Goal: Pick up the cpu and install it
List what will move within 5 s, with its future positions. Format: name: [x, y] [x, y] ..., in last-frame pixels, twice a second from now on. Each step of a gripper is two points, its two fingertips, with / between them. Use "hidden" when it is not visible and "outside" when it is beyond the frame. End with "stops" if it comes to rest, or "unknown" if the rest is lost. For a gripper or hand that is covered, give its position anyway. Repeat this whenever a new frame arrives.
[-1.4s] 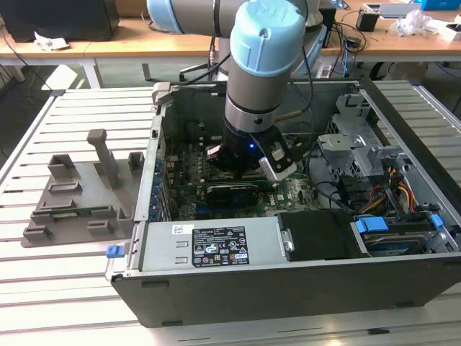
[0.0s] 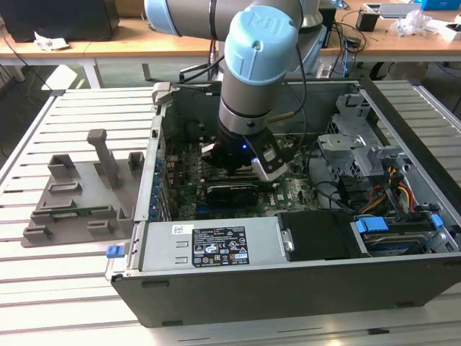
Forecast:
black robot gripper: [228, 175]/[233, 175] [226, 176]/[231, 176] [224, 177]/[228, 177] [222, 178]/[226, 178] [220, 173]/[224, 173] [220, 163]/[225, 163] [220, 159]/[225, 159] [221, 159]/[225, 159] [221, 160]/[225, 160] [223, 157]/[227, 157] [227, 151]/[231, 151]

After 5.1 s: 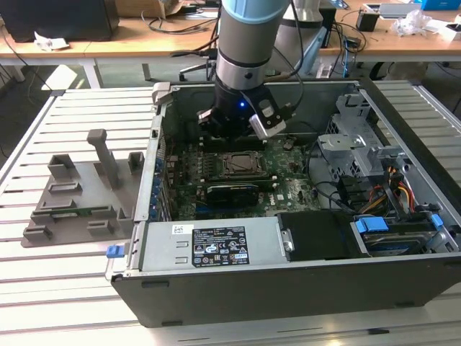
black robot gripper: [228, 150]/[232, 150] [231, 154]/[235, 154] [234, 157]/[238, 158] [237, 161]/[241, 162] [240, 165]/[244, 166] [237, 169]/[241, 169] [231, 172]/[236, 172] [228, 175]/[233, 175] [227, 178]/[231, 178] [224, 180]/[229, 180] [223, 181]/[228, 181]

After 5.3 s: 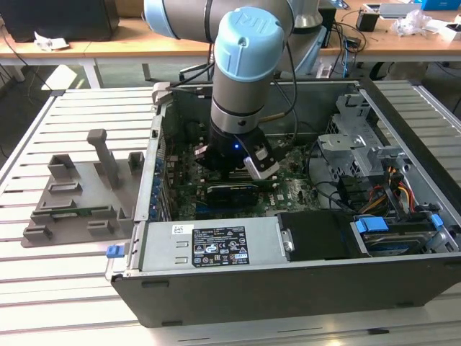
black robot gripper: [223, 181]/[227, 181] [222, 180]/[226, 180] [222, 179]/[226, 179] [224, 176]/[228, 176] [227, 171]/[231, 171] [237, 167]/[242, 167] [244, 165]/[249, 166] [245, 167]/[249, 168] [246, 161]/[250, 162] [246, 154]/[251, 155] [247, 146]/[251, 147]

